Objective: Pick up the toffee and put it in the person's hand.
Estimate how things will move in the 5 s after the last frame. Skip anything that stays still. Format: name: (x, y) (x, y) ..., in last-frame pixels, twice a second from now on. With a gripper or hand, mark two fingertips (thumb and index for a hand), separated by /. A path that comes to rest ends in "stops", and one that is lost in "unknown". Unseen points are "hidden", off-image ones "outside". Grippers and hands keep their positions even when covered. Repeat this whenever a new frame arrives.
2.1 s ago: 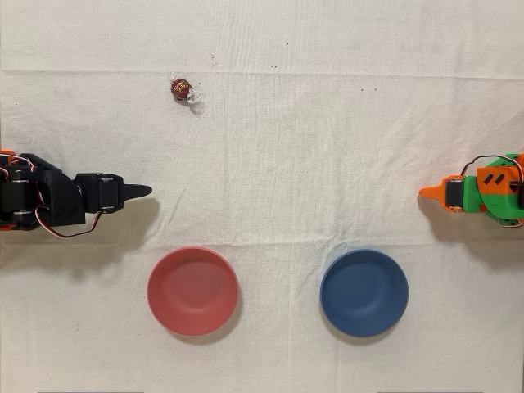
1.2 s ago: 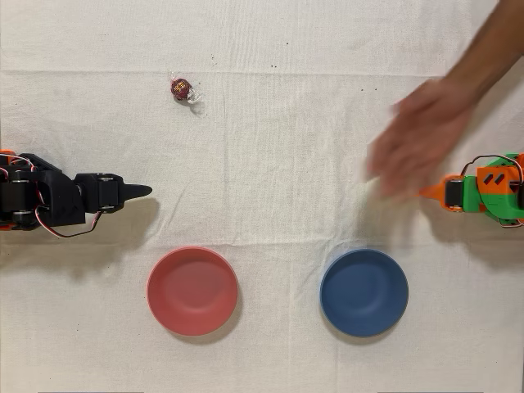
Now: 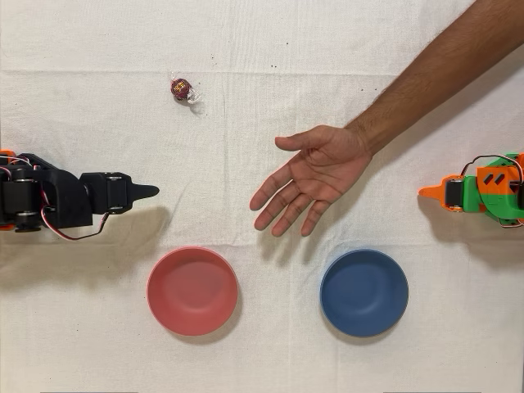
left gripper: (159, 190)/(157, 191) (158, 179)/(158, 180) (163, 150)/(163, 152) (186, 125)/(184, 128) (196, 104)/(192, 107) (200, 87)/(184, 98) (203, 79)/(177, 96) (203, 78)/(174, 97) (200, 79)/(173, 97) (194, 81)/(172, 96) (189, 85)/(172, 96)
person's hand: (277, 141)/(251, 206) (274, 135)/(248, 200) (279, 133)/(251, 195) (276, 124)/(247, 189) (276, 124)/(247, 188) (279, 127)/(250, 192) (277, 127)/(248, 192) (275, 127)/(247, 193) stops

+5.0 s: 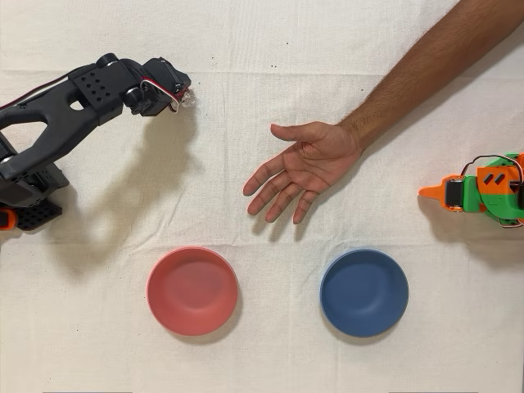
red wrapped toffee: (178, 92) (175, 92) (188, 94) (206, 103) (227, 112) (249, 117) (271, 122) (284, 130) (297, 138) hidden hidden
left gripper: (189, 85)/(172, 96) (186, 85)/(169, 96) (199, 86)/(182, 98) (216, 93)/(201, 106) (237, 102)/(222, 115) (259, 106)/(244, 121) (280, 110)/(266, 126) (293, 119)/(278, 135) (305, 127)/(291, 145) (292, 140)/(280, 154) (263, 155)/(255, 163)
person's hand: (272, 128)/(245, 193) (273, 128)/(246, 193) (272, 125)/(245, 191) (274, 122)/(246, 192) (278, 114)/(248, 190) (276, 107)/(245, 185) (273, 99)/(242, 180) (273, 96)/(242, 187) (273, 94)/(242, 194) outside outside

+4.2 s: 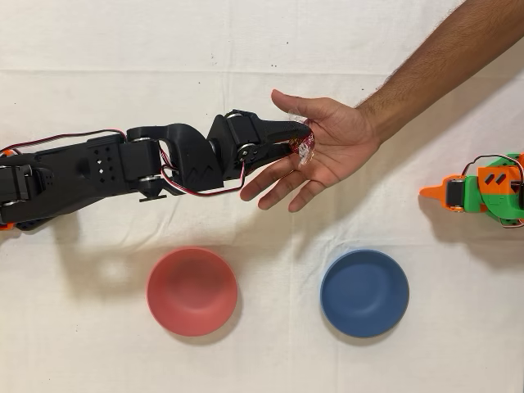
left gripper: (310, 131)/(296, 148) (281, 146)/(270, 158) (251, 160)/(245, 167) (221, 175)/(219, 177) (195, 181)/(193, 183) (168, 187)/(167, 188) (152, 190)/(151, 191) stops

